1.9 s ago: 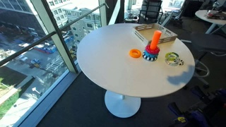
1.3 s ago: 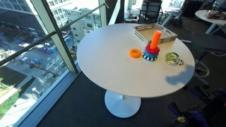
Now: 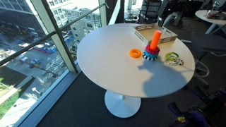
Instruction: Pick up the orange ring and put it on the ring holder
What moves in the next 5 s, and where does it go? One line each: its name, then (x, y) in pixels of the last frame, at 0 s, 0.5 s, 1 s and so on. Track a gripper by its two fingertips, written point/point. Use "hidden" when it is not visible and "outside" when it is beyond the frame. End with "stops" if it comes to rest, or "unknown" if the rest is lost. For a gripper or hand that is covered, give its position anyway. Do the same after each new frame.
gripper: (175, 25)/(161, 27) (171, 26)/(157, 29) (167, 27)/(153, 30) (157, 34)/(144, 37) (150, 40)/(138, 44) (144, 44)/(133, 47) (141, 46)/(130, 48) (141, 47)/(130, 49) (139, 50)/(129, 53) (137, 50)/(127, 53) (136, 51)/(126, 54)

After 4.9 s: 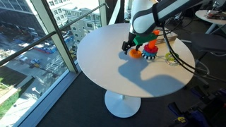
orange ring: (135, 53) (135, 53) (135, 53) (135, 50) (134, 45) (132, 39) (132, 29) (140, 20) (147, 16) (153, 21) (158, 27)
gripper: (136, 51)/(126, 54) (136, 51)/(126, 54) (136, 52)/(127, 55) (133, 54)/(130, 55) (131, 48)/(130, 49) (130, 40)/(129, 40) (131, 28)/(129, 28) (138, 18)/(136, 19) (146, 13)/(144, 14) (151, 20)/(150, 20) (156, 26)/(155, 26)

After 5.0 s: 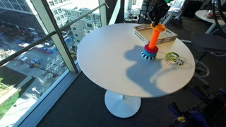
orange ring: (158, 27) (158, 29) (157, 29) (157, 29) (157, 29) (155, 36) (152, 45) stops
gripper: (156, 26)/(155, 26) (156, 28)/(155, 28) (156, 28)/(154, 28) (156, 27)/(155, 27) (155, 28)/(154, 29) (156, 29)/(151, 31) (159, 26)/(147, 32) (156, 28)/(144, 33) (163, 28)/(151, 32) (181, 23)/(168, 27) (205, 12)/(190, 15)

